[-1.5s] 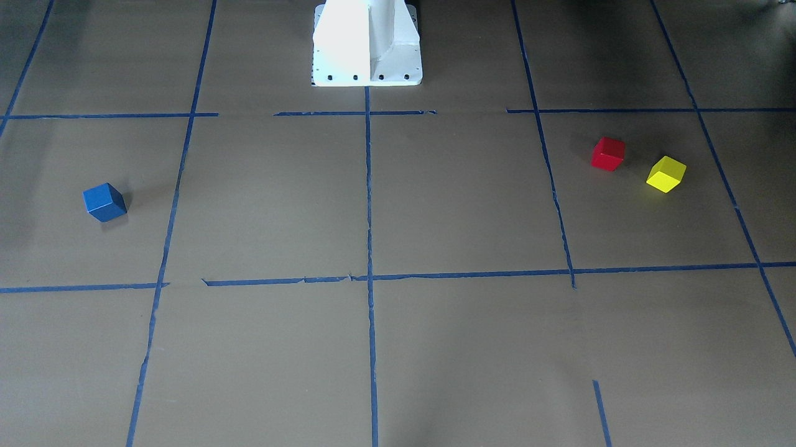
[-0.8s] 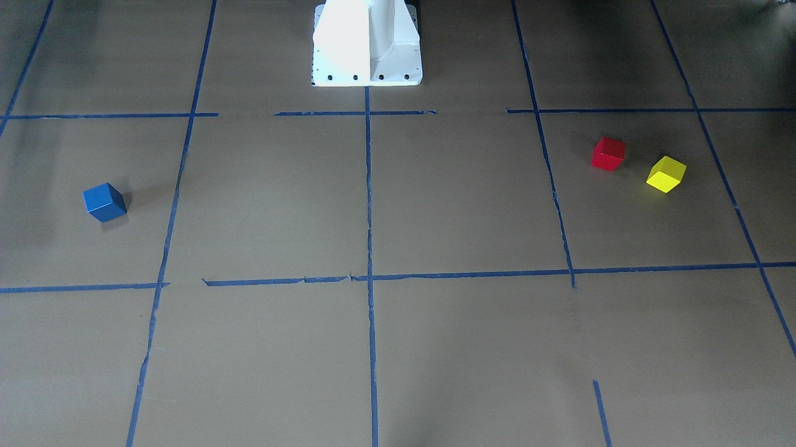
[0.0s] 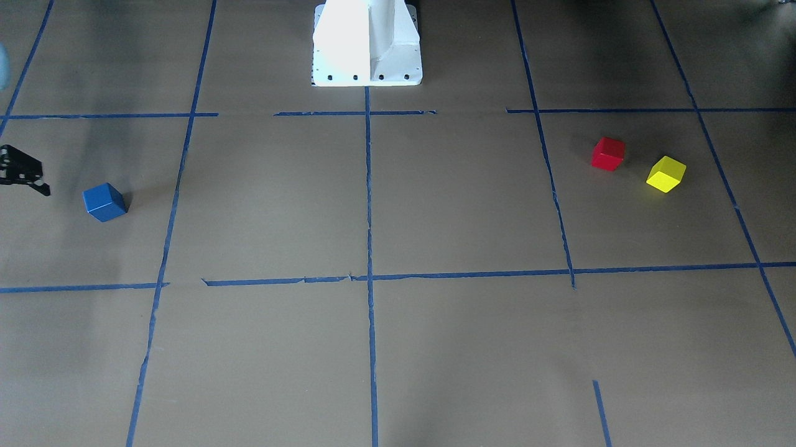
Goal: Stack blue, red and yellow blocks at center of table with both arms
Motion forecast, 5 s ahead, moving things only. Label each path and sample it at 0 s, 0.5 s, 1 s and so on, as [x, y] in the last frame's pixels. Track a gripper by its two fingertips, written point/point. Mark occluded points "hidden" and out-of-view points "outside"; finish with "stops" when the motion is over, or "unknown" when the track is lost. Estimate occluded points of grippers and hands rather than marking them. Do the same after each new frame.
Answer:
blue block: [106, 202] [106, 202] [106, 202] [118, 203] [160, 206] [211, 210] [286, 214] [362, 219] [372, 215] stops
robot's right gripper: [63, 197]/[13, 217] [110, 197]/[63, 214] [121, 195]/[77, 211] [122, 199]/[90, 210] [152, 201]/[126, 209] [258, 206]/[231, 209] [358, 219]/[331, 217] [387, 222]/[361, 220] [385, 216]/[360, 214] [398, 209]/[355, 208] [366, 216]/[315, 219]

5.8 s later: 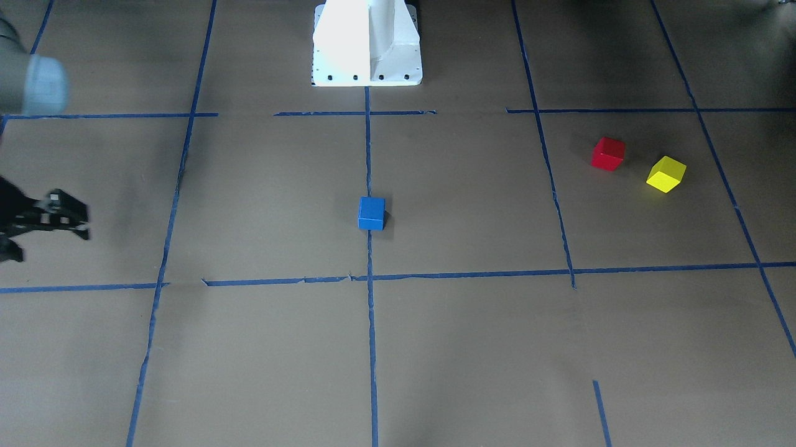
red block: [608, 154] [608, 154] [608, 154] [608, 154] [608, 154] [608, 154] [608, 154] [608, 154] [606, 153] [591, 155] [515, 165]
robot's left gripper: outside/[795, 138] outside outside/[773, 158] [745, 172]/[702, 155] [692, 166]/[651, 154] [650, 158]/[611, 148] [633, 157]/[594, 147] [624, 159]/[586, 149] [613, 167]/[584, 159] [603, 162]/[581, 156] [556, 169]/[533, 164]
robot's right gripper: [81, 236]/[20, 256] outside outside stops

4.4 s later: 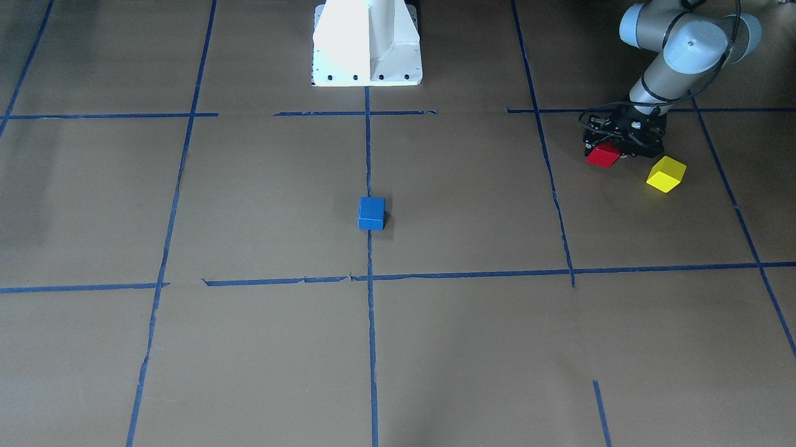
red block: [604, 153] [529, 163] [453, 174] [399, 181] hidden hidden hidden hidden hidden hidden hidden
robot's left gripper: [606, 163]/[583, 157] [570, 166]/[546, 161] [472, 177]/[447, 174] [397, 196]/[371, 193] [382, 203]/[356, 200] [383, 204]/[357, 201] [383, 206]/[357, 203] [383, 209]/[357, 207] [384, 212]/[358, 210] [382, 213]/[355, 211] [385, 213]/[351, 210]

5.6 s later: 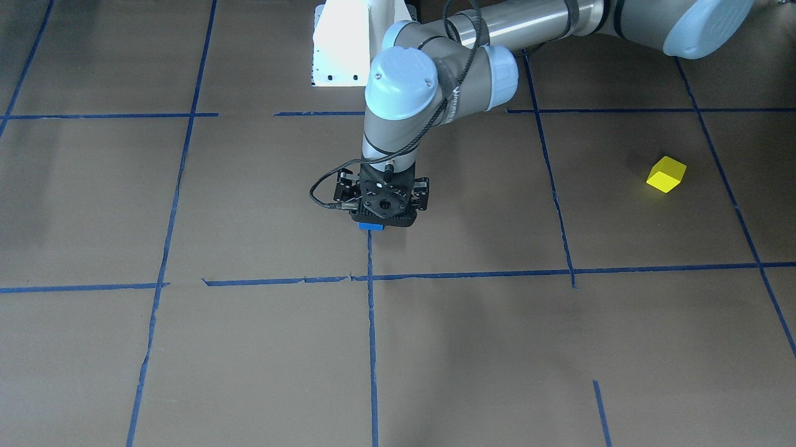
yellow block: [667, 174] [667, 174] [667, 174] [667, 174] [667, 174] [667, 174] [666, 174] [664, 174] [621, 175] [543, 177] [464, 179]
robot's left gripper: [403, 220]/[354, 214] [502, 218]/[454, 207] [650, 203]/[604, 186] [703, 182]/[662, 164] [704, 182]/[664, 167] [700, 182]/[660, 166] [688, 181]/[650, 165] [679, 181]/[644, 165] [662, 181]/[641, 171] [623, 192]/[599, 184] [504, 185]/[477, 180]

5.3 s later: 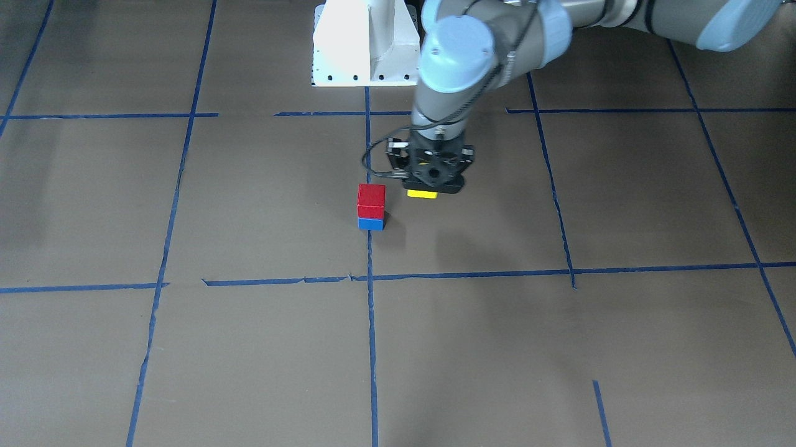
yellow block: [424, 180] [385, 179] [370, 181] [370, 184] stops
robot's left gripper: [440, 183]/[412, 180] [390, 180]/[362, 178] [377, 189]/[350, 187] [379, 192]/[352, 191] [381, 192]/[353, 191] [383, 193]/[355, 192] [385, 193]/[351, 191] [391, 191]/[342, 186] [427, 185]/[376, 178] [569, 188]/[519, 178] [745, 170]/[694, 161]

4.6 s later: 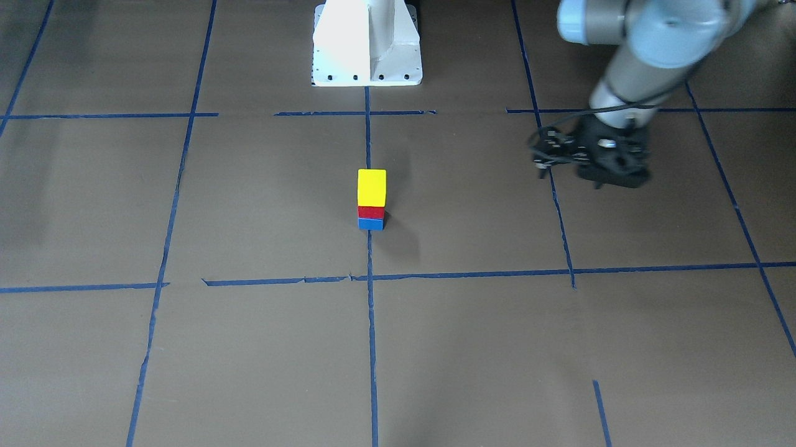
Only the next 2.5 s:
robot's left gripper: [597, 186]/[547, 177] [770, 166]/[718, 157] outside outside stops

